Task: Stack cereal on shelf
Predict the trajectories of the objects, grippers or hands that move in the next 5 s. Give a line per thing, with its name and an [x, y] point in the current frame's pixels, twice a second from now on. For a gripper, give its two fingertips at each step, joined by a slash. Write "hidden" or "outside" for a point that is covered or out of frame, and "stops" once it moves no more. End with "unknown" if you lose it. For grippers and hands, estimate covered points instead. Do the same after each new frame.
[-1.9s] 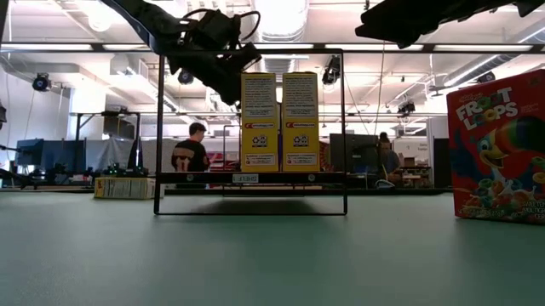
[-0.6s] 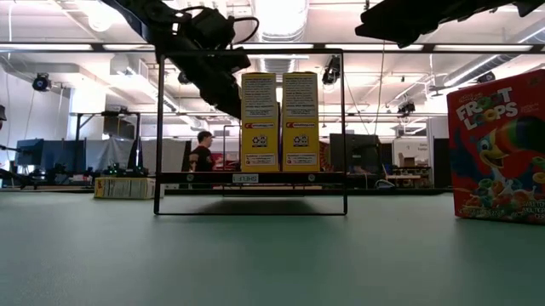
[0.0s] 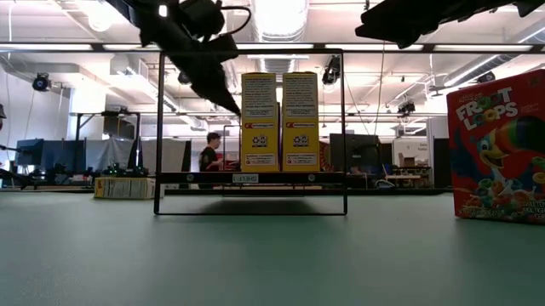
red Froot Loops cereal box: hidden hidden hidden hidden hidden hidden hidden hidden [468, 124] [427, 85] [370, 37]
robot's left gripper: [238, 113]/[238, 113] [213, 104]/[213, 104] [214, 62]/[214, 62] [205, 62]/[205, 62] [201, 58]/[201, 58] [200, 60]/[200, 60] [199, 66]/[199, 66] [199, 66]/[199, 66] [198, 67]/[198, 67] [196, 60]/[196, 60] [188, 38]/[188, 38]
robot's right gripper: [360, 20]/[355, 32] [359, 16]/[355, 32] [354, 14]/[356, 41] [401, 72]/[419, 85] [466, 99]/[489, 101] [482, 114]/[506, 111] [490, 139]/[509, 135] [485, 133]/[500, 130] [482, 128]/[495, 127] [428, 66]/[442, 72] outside

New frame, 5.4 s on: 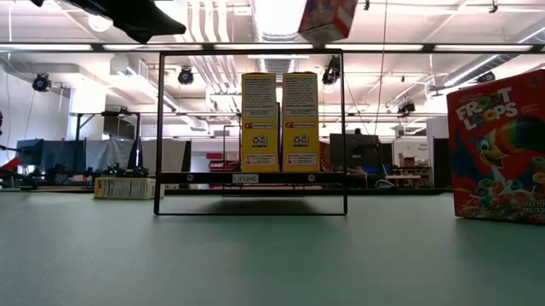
red Froot Loops cereal box: [330, 8] [290, 20] [251, 65] [243, 116] [239, 141] [238, 146] [237, 146] [237, 146] [237, 146] [238, 148] [246, 155]
robot's left gripper: [185, 30]/[185, 30] [186, 29]/[186, 29] [182, 20]/[182, 20] [181, 21]/[181, 21] [181, 21]/[181, 21] [181, 21]/[181, 21] [189, 41]/[189, 41] [198, 63]/[198, 63] [209, 105]/[209, 105] [217, 130]/[217, 130] [242, 133]/[242, 133]
robot's right gripper: outside [280, 3]/[290, 11] [242, 47]/[252, 50] [231, 101]/[241, 103] [229, 118]/[239, 120] [225, 123]/[243, 126] [233, 87]/[250, 90] [256, 59]/[266, 64] [301, 62]/[306, 69] [334, 41]/[334, 53] [340, 50]/[339, 61]

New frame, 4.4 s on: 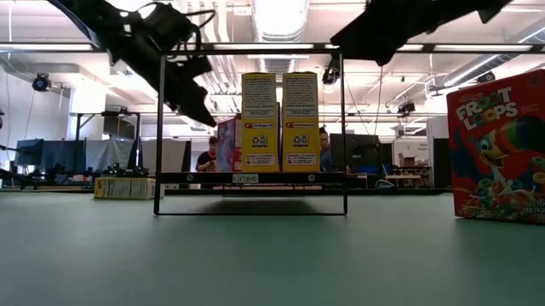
red Froot Loops cereal box: [237, 146] [245, 153] [253, 160] [259, 166] stops
robot's left gripper: [214, 125]/[214, 125] [239, 132]/[239, 132] [235, 142]/[235, 142] [233, 141]/[233, 141] [233, 122]/[233, 122] [231, 135]/[231, 135] [226, 149]/[226, 149] [226, 160]/[226, 160] [232, 166]/[232, 166] [237, 159]/[237, 159] [239, 158]/[239, 158]
robot's right gripper: [330, 44]/[330, 55] [340, 50]/[339, 61] [340, 50]/[339, 61] [332, 48]/[340, 65] [310, 66]/[322, 80] [290, 118]/[302, 130] [290, 139]/[302, 151] [295, 145]/[308, 157] [301, 142]/[313, 153] [310, 152]/[323, 163] [305, 148]/[316, 161]

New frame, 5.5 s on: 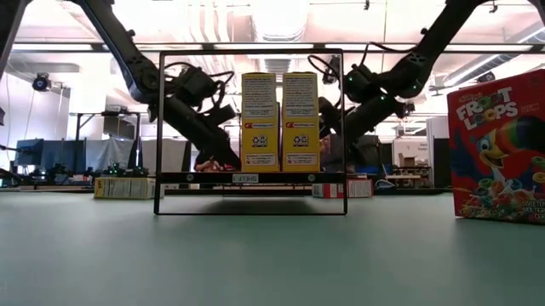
robot's left gripper: [243, 166]/[243, 166] [247, 161]/[247, 161] [248, 161]/[248, 161] [249, 160]/[249, 160] [250, 159]/[250, 159] [249, 159]/[249, 159] [249, 160]/[249, 160] [248, 162]/[248, 162] [235, 167]/[235, 167] [238, 147]/[238, 147] [242, 166]/[242, 166]
robot's right gripper: [303, 148]/[315, 165] [304, 149]/[317, 165] [304, 149]/[317, 165] [300, 157]/[313, 173] [290, 154]/[301, 173] [287, 148]/[296, 165] [287, 145]/[294, 160] [286, 124]/[291, 137] [274, 110]/[279, 123] [287, 126]/[294, 138] [309, 150]/[323, 167]

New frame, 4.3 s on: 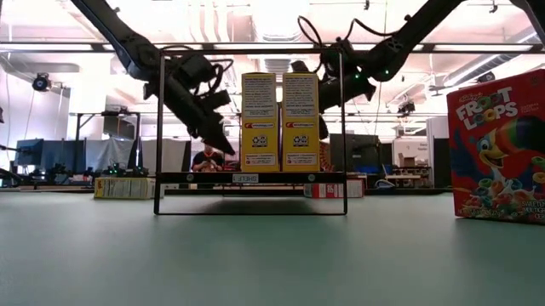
red Froot Loops cereal box: [262, 166] [262, 166] [262, 166] [262, 166] [262, 166] [262, 166] [262, 166] [262, 166] [262, 164] [261, 159] [260, 154]
robot's left gripper: [233, 154]/[233, 154] [241, 158]/[241, 158] [249, 168]/[249, 168] [254, 167]/[254, 167] [253, 161]/[253, 161] [255, 129]/[255, 129] [260, 148]/[260, 148] [254, 158]/[254, 158] [260, 151]/[260, 151] [256, 156]/[256, 156] [252, 160]/[252, 160]
robot's right gripper: [273, 110]/[279, 122] [308, 145]/[319, 160] [307, 149]/[320, 167] [306, 147]/[319, 166] [302, 138]/[315, 156] [305, 113]/[315, 128] [314, 114]/[325, 128] [305, 123]/[319, 141] [302, 129]/[318, 150] stops

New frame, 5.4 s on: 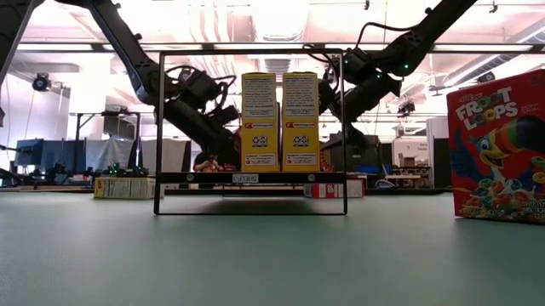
robot's left gripper: [247, 167]/[247, 167] [248, 164]/[248, 164] [254, 153]/[254, 153] [256, 151]/[256, 151] [256, 150]/[256, 150] [256, 149]/[256, 149] [257, 149]/[257, 149] [257, 149]/[257, 149] [256, 149]/[256, 149] [257, 148]/[257, 148] [261, 140]/[261, 140]
robot's right gripper: [301, 128]/[317, 149] [297, 121]/[311, 142] [278, 84]/[289, 105] [274, 105]/[287, 123] [271, 112]/[286, 125] [270, 121]/[286, 131] [267, 130]/[284, 137] [266, 134]/[284, 140] [268, 135]/[280, 139] [274, 134]/[286, 140] [275, 129]/[287, 135]

